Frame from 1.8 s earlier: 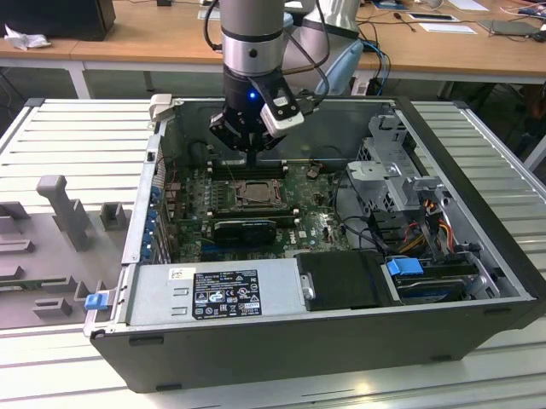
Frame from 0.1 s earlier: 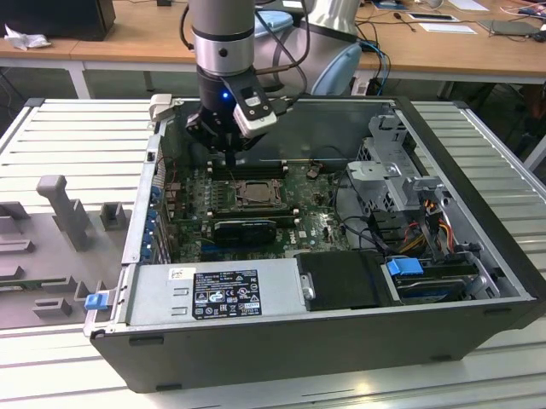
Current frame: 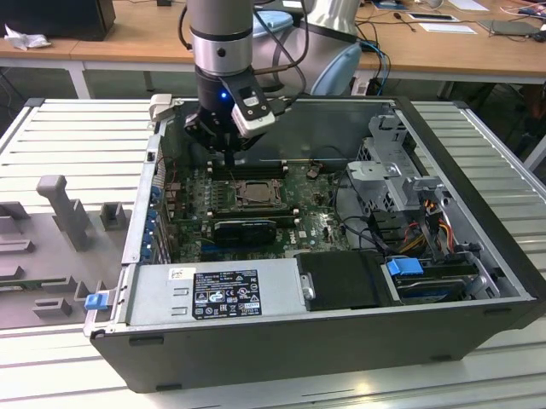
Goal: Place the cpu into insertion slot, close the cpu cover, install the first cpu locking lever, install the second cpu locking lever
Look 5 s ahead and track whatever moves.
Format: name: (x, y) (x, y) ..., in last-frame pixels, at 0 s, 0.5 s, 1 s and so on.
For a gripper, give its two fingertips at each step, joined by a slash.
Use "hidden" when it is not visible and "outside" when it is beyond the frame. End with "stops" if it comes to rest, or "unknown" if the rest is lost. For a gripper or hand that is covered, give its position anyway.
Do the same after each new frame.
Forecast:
thin metal cpu locking lever: (231, 173) (231, 173) (231, 173) (231, 173) (231, 173) (231, 173) (231, 173) (232, 173) (233, 172) (242, 173) (251, 174)
gripper: (230, 168)/(230, 168) (223, 169)/(223, 169) (220, 169)/(220, 169) (216, 169)/(216, 169) (214, 168)/(214, 168) (214, 163)/(214, 163) (216, 162)/(216, 162) (217, 162)/(217, 162) (224, 162)/(224, 162) (235, 162)/(234, 162) (244, 163)/(244, 163)

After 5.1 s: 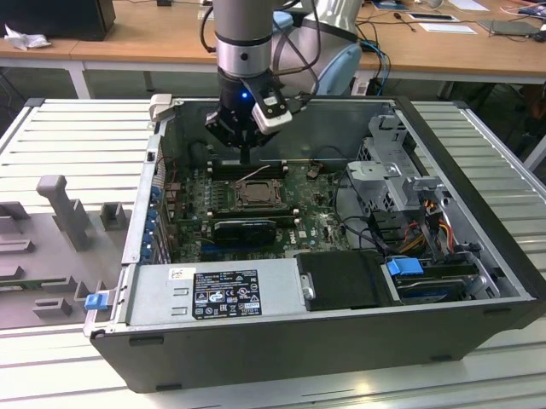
gripper: (246, 163)/(245, 163) (249, 164)/(249, 164) (249, 167)/(249, 167) (252, 170)/(252, 170) (256, 170)/(256, 170) (262, 170)/(261, 170) (261, 170)/(261, 170) (264, 172)/(263, 172) (264, 174)/(264, 174) stops

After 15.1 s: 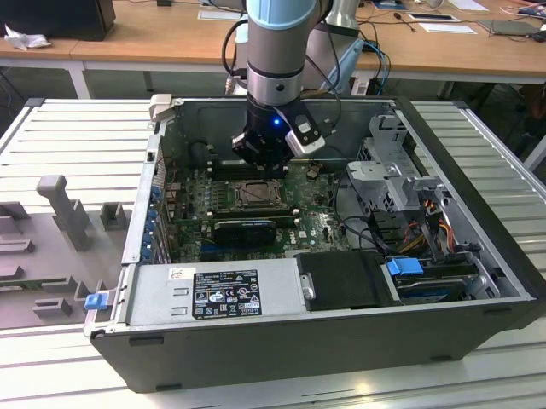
gripper: (267, 179)/(267, 179) (267, 181)/(267, 181) (267, 182)/(267, 182) (268, 184)/(267, 184) (268, 182)/(268, 182) (268, 188)/(268, 188) (269, 194)/(269, 194) (269, 197)/(268, 197) (258, 200)/(258, 200) (247, 202)/(247, 202) (247, 206)/(246, 206)

